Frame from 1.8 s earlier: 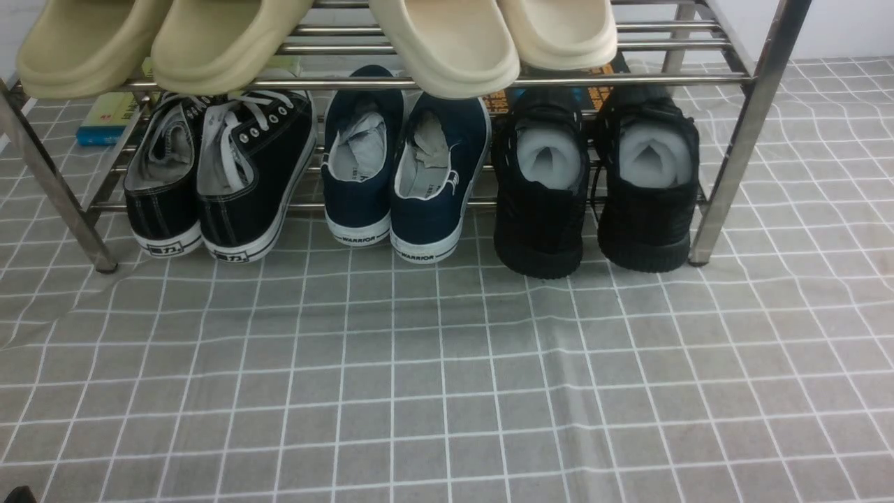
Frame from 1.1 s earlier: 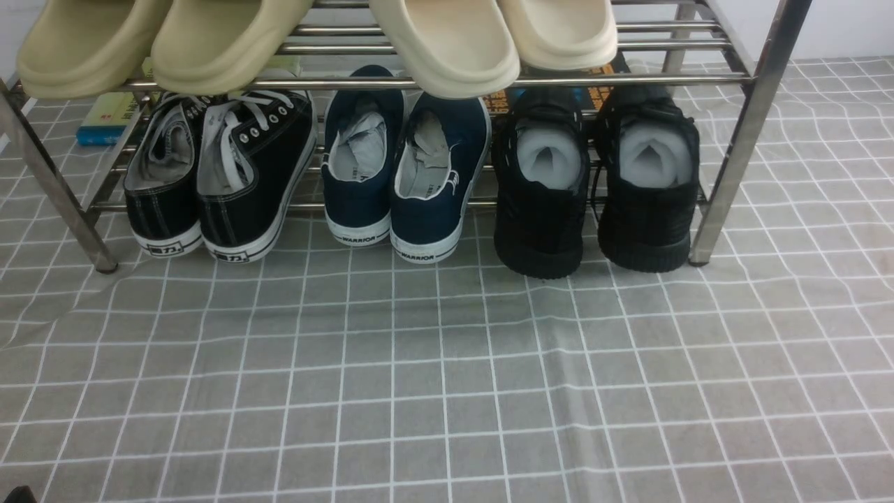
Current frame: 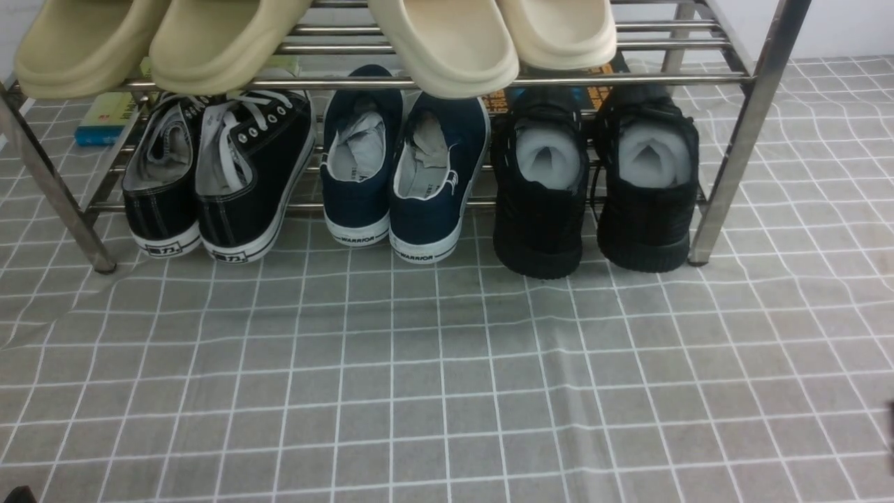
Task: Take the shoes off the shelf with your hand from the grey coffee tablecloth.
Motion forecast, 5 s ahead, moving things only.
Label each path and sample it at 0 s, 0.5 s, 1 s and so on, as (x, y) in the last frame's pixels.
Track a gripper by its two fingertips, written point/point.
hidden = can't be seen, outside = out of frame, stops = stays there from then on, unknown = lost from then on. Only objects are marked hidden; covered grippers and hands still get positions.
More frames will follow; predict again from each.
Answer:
black knit sneaker: (539, 182) (539, 182) (539, 182) (540, 206) (542, 266) (570, 291) (541, 299) (520, 366) stops
black knit sneaker: (647, 177) (647, 177) (647, 177) (648, 177) (650, 177) (651, 177) (651, 177) (651, 177) (651, 177) (657, 186) (655, 239)
robot's right gripper: outside (621, 269)/(654, 259) (496, 194)/(542, 175) (522, 198)/(527, 196) (536, 220)/(537, 219) (550, 311)/(552, 309) (525, 315)/(528, 312) (496, 261)/(547, 220) (596, 187)/(647, 165) (638, 207)/(639, 206) (630, 304)/(632, 303)

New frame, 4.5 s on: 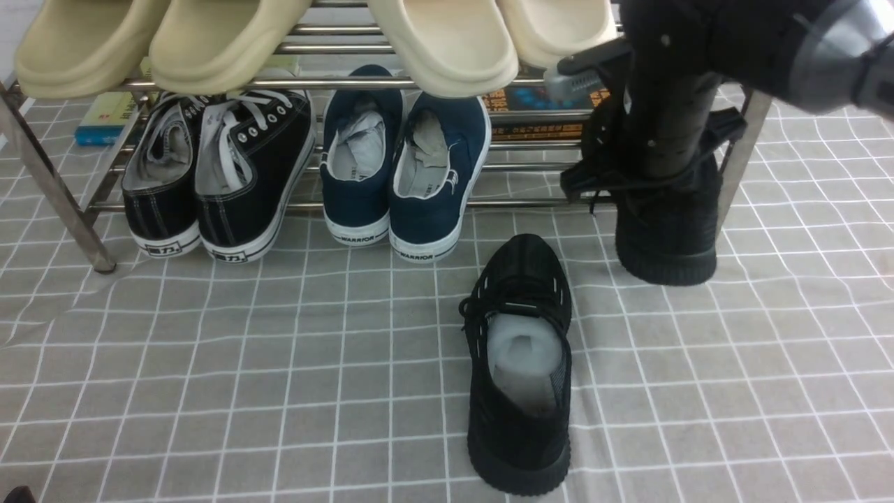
black knit sneaker: (657, 186) (655, 239) (653, 292) (647, 339) (633, 359) stops
robot's right gripper: (638, 207)/(639, 206) (630, 304)/(632, 303) (654, 362)/(656, 361) (617, 345)/(630, 342) (646, 277)/(671, 268) (823, 322)/(823, 322) (762, 413)/(764, 412) (782, 414)/(783, 412) outside outside outside

